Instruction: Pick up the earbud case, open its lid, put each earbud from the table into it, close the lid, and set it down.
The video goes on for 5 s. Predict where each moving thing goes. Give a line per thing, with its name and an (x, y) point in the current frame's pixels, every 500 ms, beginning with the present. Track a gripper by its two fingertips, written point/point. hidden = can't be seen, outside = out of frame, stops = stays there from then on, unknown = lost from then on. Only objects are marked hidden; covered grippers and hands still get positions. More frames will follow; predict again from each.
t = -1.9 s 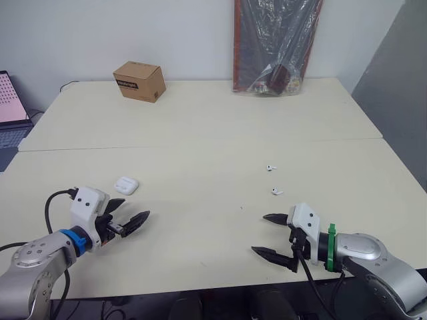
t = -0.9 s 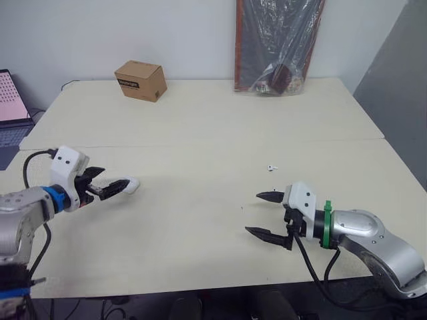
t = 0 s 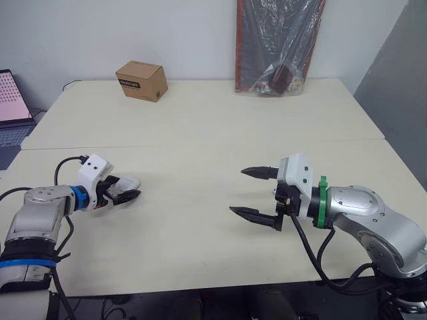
white earbud case: (127, 185) (129, 185) (144, 187) (175, 181) (206, 175) (221, 173) (226, 173) (227, 173) (227, 174) (227, 177) (227, 184)
left gripper: (120, 178)/(141, 191) (121, 180)/(140, 190) (137, 183)/(155, 193) (170, 173)/(185, 189) (203, 164)/(215, 186) (219, 160)/(230, 185) (224, 159)/(233, 186) (223, 159)/(233, 187) (220, 158)/(232, 189) (218, 162)/(230, 192) (219, 172)/(227, 196)
right gripper: (240, 171)/(229, 207) (239, 171)/(227, 207) (240, 175)/(229, 210) (235, 177)/(226, 197) (230, 178)/(223, 185) (227, 178)/(222, 179) (226, 176)/(221, 178) (226, 177)/(222, 179) (228, 178)/(223, 180) (229, 180)/(224, 184) (231, 183)/(226, 191)

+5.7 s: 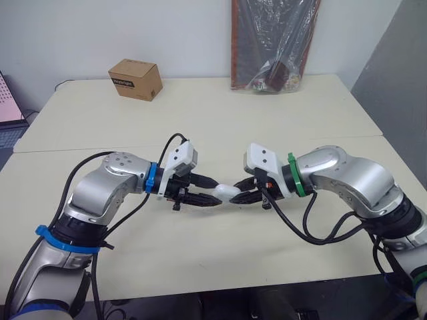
white earbud case: (227, 193) (226, 190) (225, 189) (225, 189) (225, 183) (222, 181) (218, 179) (217, 177) (216, 170) (212, 163) (211, 165)
left gripper: (220, 185)/(223, 202) (220, 183)/(224, 202) (221, 183)/(225, 201) (220, 183)/(226, 197) (220, 178)/(226, 191) (218, 179)/(224, 189) (215, 179)/(222, 188) (214, 178)/(221, 187) (213, 172)/(220, 181) (210, 166)/(218, 174) (208, 168)/(217, 176)
right gripper: (233, 187)/(229, 201) (231, 183)/(227, 197) (231, 182)/(227, 196) (231, 183)/(227, 198) (232, 176)/(227, 198) (230, 171)/(224, 189) (228, 164)/(220, 179) (228, 159)/(220, 174) (246, 167)/(240, 182) (268, 181)/(265, 195) (270, 186)/(267, 199)

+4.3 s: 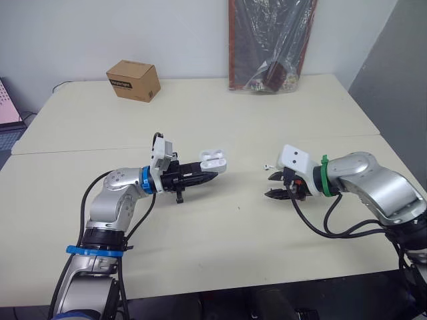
white earbud: hidden hidden (277, 191) (281, 193) (296, 210) (300, 213) hidden hidden hidden hidden hidden
right gripper: (268, 179)/(264, 194) (270, 184)/(266, 197) (273, 188)/(270, 199) (278, 189)/(275, 198) (292, 207)/(292, 214) (294, 203)/(298, 220) (295, 206)/(300, 228) (295, 209)/(301, 229) (296, 210)/(302, 225) (297, 211)/(302, 223) (298, 213)/(301, 220)

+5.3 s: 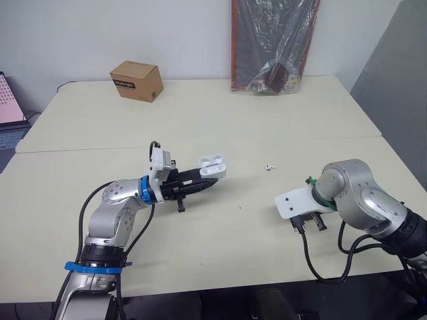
white earbud case: (213, 167) (213, 167) (213, 167) (211, 160) (209, 154) (209, 152) (210, 149) (210, 145) (208, 139) (207, 136) (200, 141)
white earbud: hidden hidden hidden (260, 205) (237, 161) (219, 147) (201, 139) (202, 137) (202, 136) (202, 137) (195, 143)
left gripper: (210, 170)/(219, 179) (210, 169)/(219, 178) (210, 169)/(219, 178) (209, 163)/(218, 171) (207, 158)/(217, 164) (206, 154)/(216, 161) (207, 152)/(217, 159) (207, 148)/(217, 155) (206, 143)/(215, 150) (205, 140)/(214, 147) (198, 145)/(208, 151)
right gripper: (299, 214)/(301, 219) (299, 214)/(301, 219) (299, 214)/(301, 219) (260, 203)/(259, 210) (235, 159)/(231, 164) (219, 145)/(214, 149) (200, 136)/(195, 141) (201, 135)/(196, 140) (201, 133)/(196, 139) (208, 132)/(193, 141) (239, 136)/(226, 145)

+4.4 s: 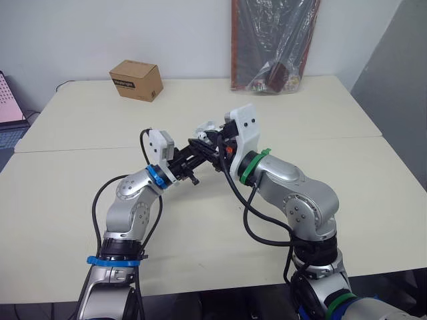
white earbud case: (208, 135) (201, 140) (194, 145) (192, 150) stops
white earbud: (203, 137) (196, 142) (189, 147) (186, 153) stops
white earbud: hidden hidden (270, 167) (270, 167) (270, 167) (270, 167) (273, 174) (284, 203) (289, 213) (291, 213) (294, 215)
left gripper: (206, 139)/(215, 146) (199, 144)/(209, 151) (192, 149)/(203, 156) (189, 155)/(200, 162) stops
right gripper: (204, 131)/(188, 140) (235, 136)/(221, 144) (265, 140)/(254, 148) (275, 159)/(266, 167) (272, 163)/(264, 172) (269, 164)/(262, 171) (271, 171)/(268, 178) (280, 199)/(280, 207) (284, 210)/(287, 218) (284, 209)/(289, 219) (285, 207)/(295, 225)

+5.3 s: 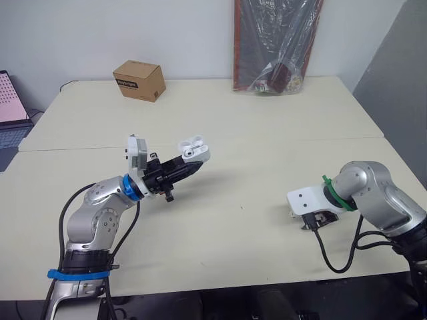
white earbud case: (195, 150) (197, 150) (199, 151) (201, 154) (201, 154) (199, 154) (198, 153) (201, 153) (203, 152) stops
white earbud: (189, 153) (192, 153) (194, 154) (195, 157) (195, 157) (193, 156) (192, 156) (195, 155) (197, 154) stops
white earbud: (294, 215) hidden hidden hidden hidden hidden hidden hidden hidden (213, 138) (211, 143)
left gripper: (192, 155)/(204, 161) (194, 155)/(207, 161) (196, 156)/(208, 162) (197, 159)/(209, 165) (197, 159)/(209, 165) (196, 158)/(208, 165) (195, 158)/(207, 164) (198, 157)/(209, 164) (200, 157)/(211, 163) stops
right gripper: (291, 210)/(301, 229) (289, 209)/(298, 225) (288, 209)/(295, 223) (288, 209)/(294, 223) (289, 212)/(292, 220) (284, 205)/(286, 212) (274, 193)/(274, 199) (250, 170)/(249, 176) (227, 147)/(223, 153) (213, 135)/(208, 140) (212, 139)/(207, 145)

